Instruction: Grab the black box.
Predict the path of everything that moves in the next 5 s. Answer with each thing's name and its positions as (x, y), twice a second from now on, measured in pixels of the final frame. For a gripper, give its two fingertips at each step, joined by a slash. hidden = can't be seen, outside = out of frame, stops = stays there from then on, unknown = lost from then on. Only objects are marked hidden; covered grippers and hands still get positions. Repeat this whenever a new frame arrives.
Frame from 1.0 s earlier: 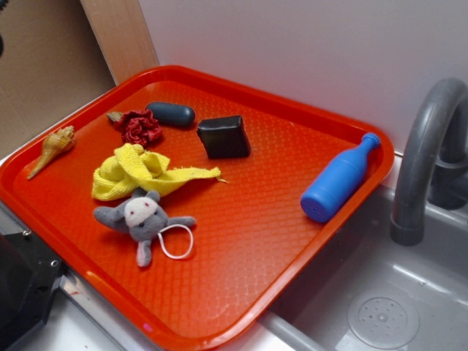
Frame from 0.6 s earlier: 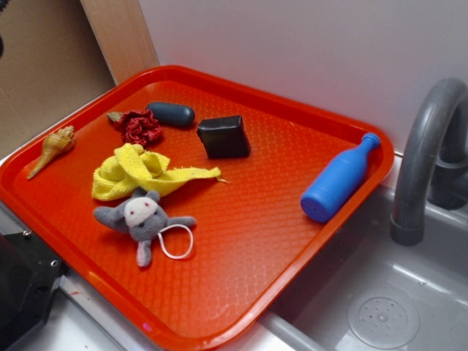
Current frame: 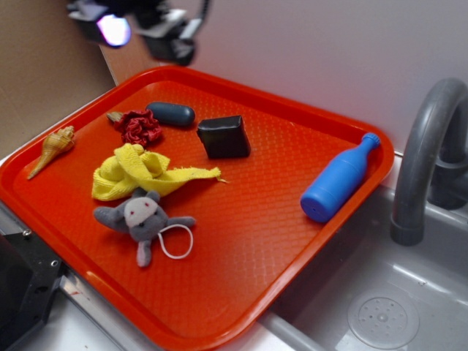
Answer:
black box: (224, 137) (224, 137) (224, 137) (224, 137) (244, 137) (258, 138) (260, 139) (260, 139) (260, 139) (254, 131) (219, 91)
robot's right gripper: (120, 45)/(169, 58) (184, 62)/(232, 74) (197, 58)/(222, 84) (219, 71)/(213, 100) (240, 115)/(234, 150) (244, 135)/(234, 168) (237, 62)/(220, 98) (254, 62)/(227, 93) (276, 89)/(236, 119) (284, 138)/(248, 167) (290, 139)/(261, 171)

